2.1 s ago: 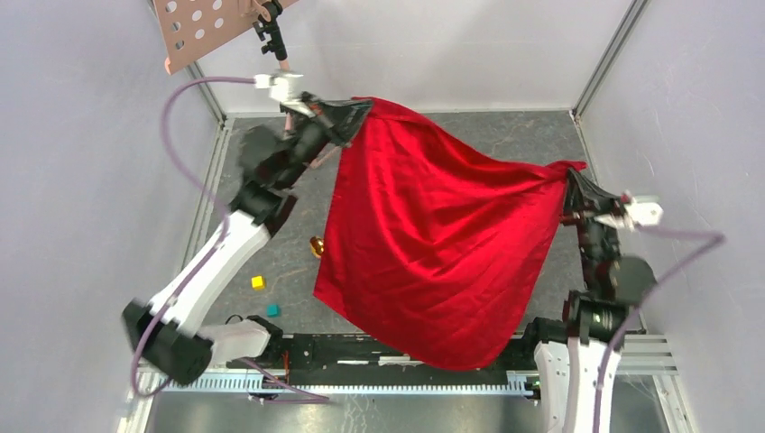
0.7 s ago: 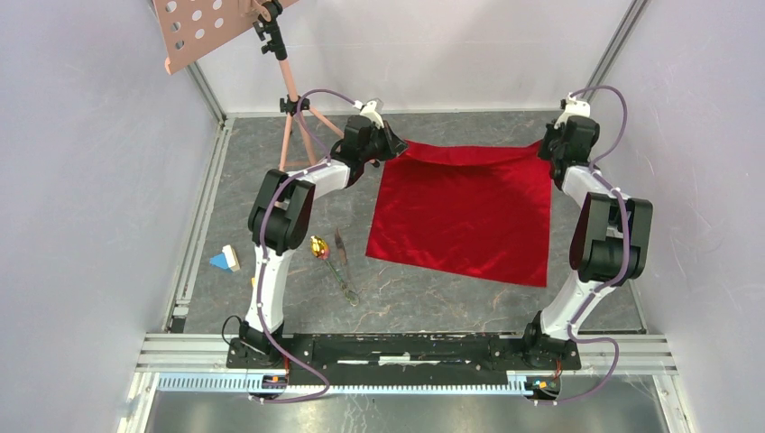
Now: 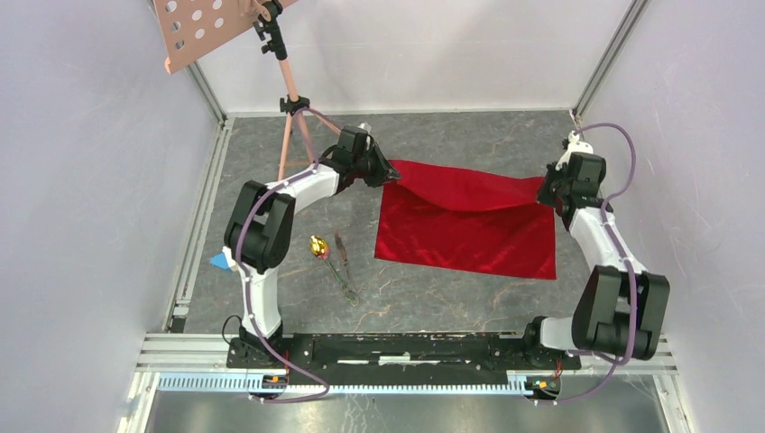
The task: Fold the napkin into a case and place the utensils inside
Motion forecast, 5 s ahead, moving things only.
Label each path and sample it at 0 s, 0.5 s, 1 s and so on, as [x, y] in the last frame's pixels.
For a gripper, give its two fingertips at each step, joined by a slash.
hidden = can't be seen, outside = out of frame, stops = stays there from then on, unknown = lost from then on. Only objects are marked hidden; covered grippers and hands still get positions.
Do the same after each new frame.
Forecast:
red cloth napkin: [466, 221] [464, 228] [463, 231] [461, 233] [460, 235] [460, 236] [459, 237] [459, 237] [458, 238] stops
robot's left gripper: [400, 177]/[400, 177] [386, 222]/[386, 222] [385, 238]/[385, 238] [381, 244]/[381, 244] [381, 252]/[381, 252] [379, 254]/[379, 254] [379, 258]/[379, 258] [379, 261]/[379, 261] [379, 262]/[379, 262] [377, 263]/[377, 263] [361, 266]/[381, 260]
robot's right gripper: [540, 192]/[540, 192] [539, 237]/[539, 237] [536, 254]/[536, 254] [537, 256]/[537, 256] [535, 262]/[535, 262] [538, 261]/[538, 261] [538, 260]/[538, 260] [537, 261]/[537, 261] [536, 262]/[536, 262] [533, 262]/[537, 264] [532, 244]/[557, 253]

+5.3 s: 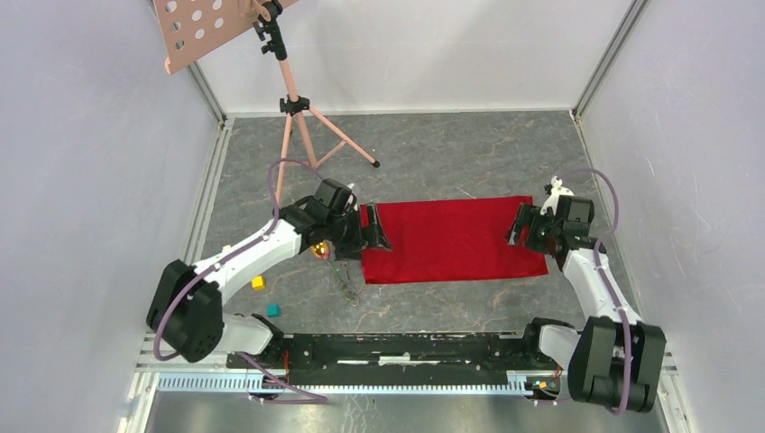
robot's left gripper: [364, 257]/[390, 248] [383, 243]/[407, 231] [389, 230]/[411, 216] [387, 215]/[408, 199] [379, 211]/[399, 194] [374, 213]/[394, 197] stops
robot's right gripper: [507, 235]/[532, 241] [511, 231]/[534, 237] [524, 232]/[549, 239] [530, 203]/[540, 207] [526, 202]/[531, 204] [527, 196]/[531, 199] [534, 194]/[534, 194] [529, 187]/[539, 192] [523, 193]/[532, 198] [527, 197]/[534, 200] [533, 200]/[533, 200]

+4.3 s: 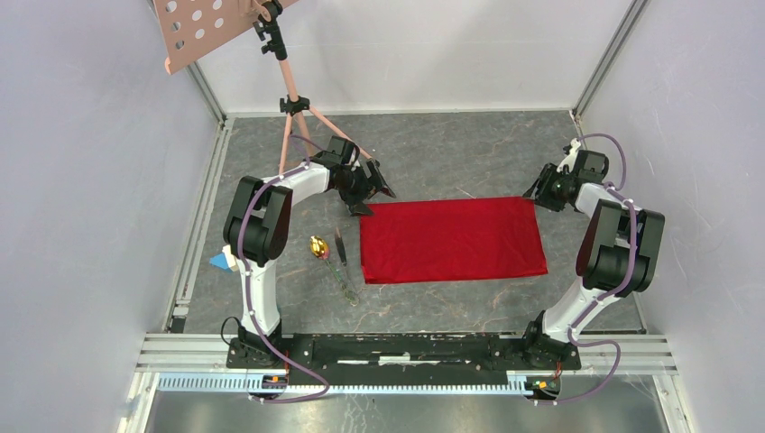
robot's left gripper: [374, 214]/[394, 198] [374, 214]/[394, 198] [374, 213]/[395, 196] [376, 220]/[398, 204] [379, 261]/[403, 248] [378, 267]/[403, 256] [370, 277]/[396, 268] [379, 267]/[405, 258] [382, 248]/[407, 237] [379, 232]/[403, 219] [358, 219]/[382, 204]
robot's right gripper: [526, 196]/[535, 200] [529, 202]/[531, 203] [536, 198]/[538, 199] [510, 202]/[524, 205] [522, 243]/[534, 248] [525, 244]/[538, 249] [531, 243]/[544, 250] [532, 248]/[543, 253] [517, 228]/[530, 231] [513, 238]/[520, 239] [494, 239]/[503, 240]

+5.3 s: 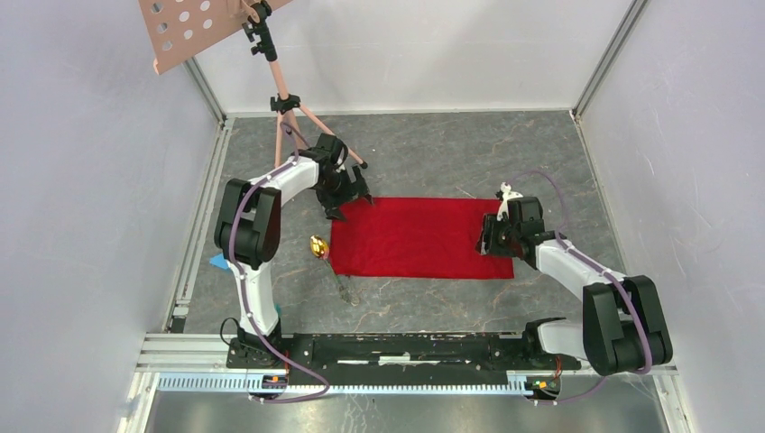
red cloth napkin: [421, 238] [421, 238] [432, 238] [437, 237] [441, 236] [441, 236] [441, 236] [441, 236] [444, 236] [460, 236] [475, 237]
robot's left gripper: [347, 219]/[372, 205] [355, 220]/[380, 207] [374, 226]/[399, 215] [389, 225]/[414, 213] [395, 218]/[419, 206] [391, 197]/[416, 188] [392, 203]/[418, 194] [392, 202]/[418, 194] [392, 201]/[417, 192] [391, 200]/[417, 192] [392, 214]/[419, 206]
robot's right gripper: [477, 247]/[489, 248] [475, 218]/[488, 219] [501, 227]/[514, 230] [500, 222]/[518, 224] [497, 227]/[513, 229] [516, 238]/[531, 240] [516, 241]/[532, 243] [518, 247]/[532, 248] [523, 247]/[525, 247] [548, 248]/[548, 248] [564, 236]/[564, 236]

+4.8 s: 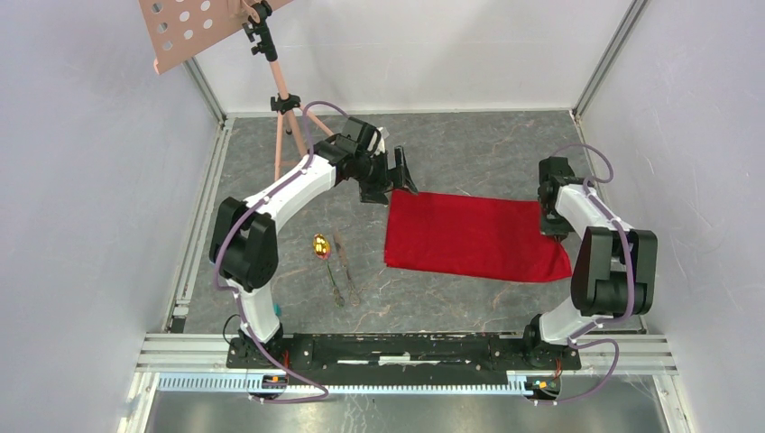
red cloth napkin: [475, 237] [476, 237] [472, 236] [462, 234] [444, 234] [439, 234] stops
robot's left gripper: [390, 202]/[416, 193] [393, 220]/[418, 213] [391, 227]/[403, 225] [393, 231]/[399, 230] [395, 231]/[398, 231] [395, 231]/[398, 231] [395, 231]/[398, 231] [391, 233]/[396, 232] [368, 218]/[374, 216] [370, 223]/[379, 221] [384, 227]/[394, 224]
robot's right gripper: [560, 240]/[560, 240] [560, 233]/[560, 233] [545, 227]/[545, 227] [504, 218]/[504, 218] [440, 220]/[440, 220] [421, 223]/[421, 223] [416, 224]/[416, 224] [413, 226]/[413, 226] [405, 228]/[408, 227] [396, 225]/[405, 223] [421, 215]/[431, 215]

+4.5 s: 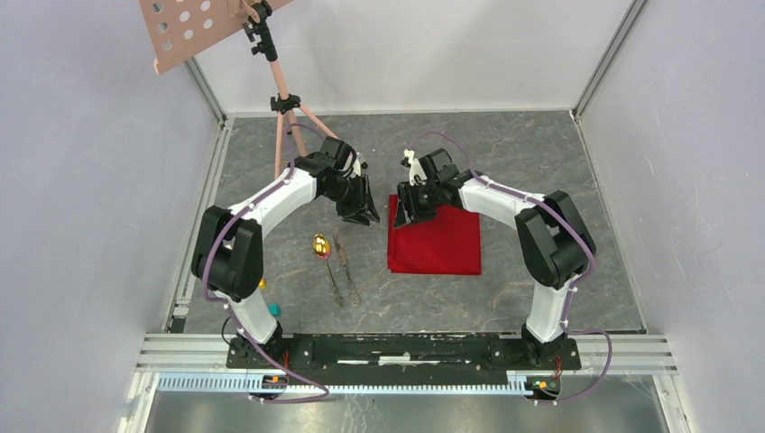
robot's left gripper: [370, 223]/[379, 221] [385, 227]/[394, 224] [389, 228]/[391, 227] [390, 227]/[390, 227] [391, 230]/[391, 230] [392, 239]/[395, 237] [401, 253]/[404, 251] [360, 243]/[377, 231] [352, 241]/[372, 229] [349, 247]/[370, 235] [349, 247]/[370, 236]
robot's right gripper: [396, 225]/[405, 223] [421, 215]/[430, 215] [407, 219]/[411, 219] [401, 227]/[403, 227] [399, 233]/[402, 232] [405, 221]/[413, 220] [412, 223]/[421, 220] [395, 201]/[415, 196] [394, 202]/[407, 198] [395, 201]/[406, 198] [402, 201]/[403, 201]

